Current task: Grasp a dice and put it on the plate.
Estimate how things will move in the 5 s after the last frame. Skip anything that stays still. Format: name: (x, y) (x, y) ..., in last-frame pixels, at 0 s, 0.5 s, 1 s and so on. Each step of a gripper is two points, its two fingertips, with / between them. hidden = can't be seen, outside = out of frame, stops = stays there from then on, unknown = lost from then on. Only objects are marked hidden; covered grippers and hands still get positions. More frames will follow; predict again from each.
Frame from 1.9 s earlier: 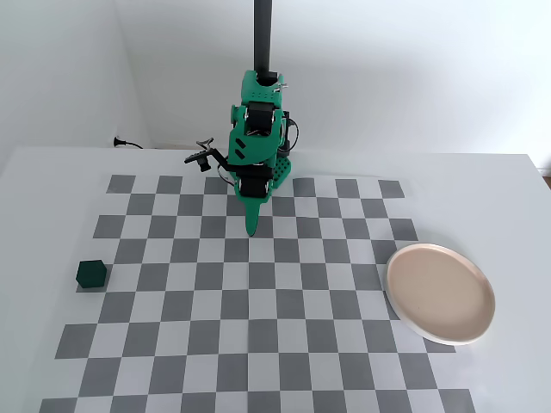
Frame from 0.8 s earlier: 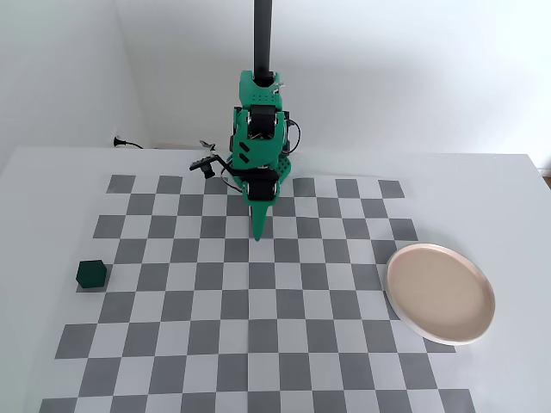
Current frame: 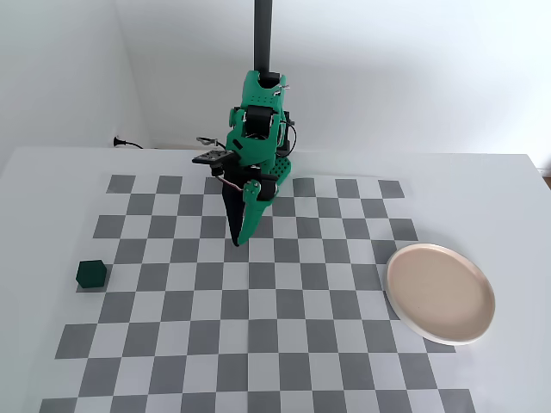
gripper: (237, 246)/(237, 246) (229, 248)/(276, 256) (231, 261)/(288, 268) (185, 278)/(249, 294) (91, 266)/(149, 300) (56, 247)/(95, 287) (62, 247)/(95, 286) (70, 258)/(102, 295) (69, 263)/(100, 301) (77, 269)/(110, 306) (82, 270)/(117, 305)

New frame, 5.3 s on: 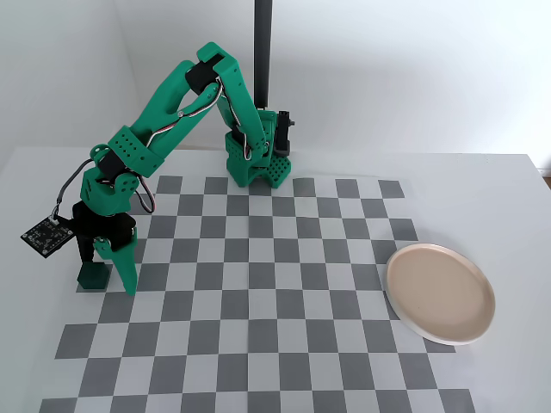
dark green cube: (93, 275) (92, 277) (92, 279) (91, 281) (95, 281) (98, 281) (99, 281) stops
gripper: (88, 268)/(125, 301) (95, 271)/(134, 302) (78, 271)/(116, 306) (72, 275)/(109, 311) (74, 284)/(113, 319) (84, 281)/(126, 313) (86, 281)/(128, 311) (87, 286)/(124, 311) (81, 284)/(112, 307) (83, 282)/(117, 305) (86, 283)/(111, 299)

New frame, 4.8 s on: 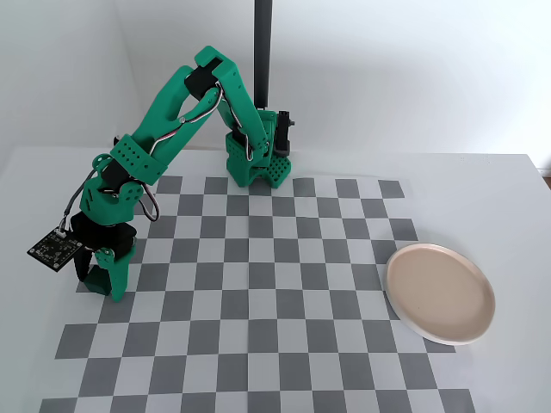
dark green cube: (99, 281) (108, 285) (117, 290) (141, 297) (206, 284) (299, 242) (364, 212) (411, 218) (460, 242) (473, 281) (468, 295)
gripper: (86, 283)/(115, 302) (86, 282)/(101, 291) (97, 283)/(111, 292) (122, 310)/(139, 318) (188, 305)/(210, 310) (295, 261)/(317, 259) (366, 226)/(383, 219) (399, 231)/(415, 222) (454, 259)/(469, 249) (469, 298)/(484, 288) (458, 305)/(475, 295)

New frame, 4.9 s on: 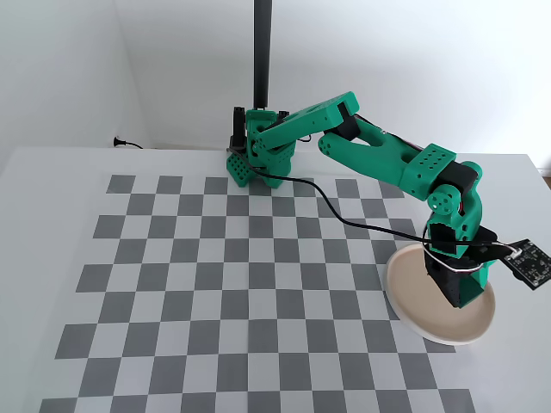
dark green cube: (467, 291) (475, 310) stops
gripper: (460, 305)/(476, 295) (455, 306)/(477, 294) (447, 277)/(454, 274) (430, 208)/(430, 208) (381, 156)/(381, 156) (315, 166)/(315, 166) (290, 192)/(290, 192) (280, 220)/(280, 220) (256, 242)/(256, 242) (246, 237)/(246, 237) (241, 238)/(241, 239)

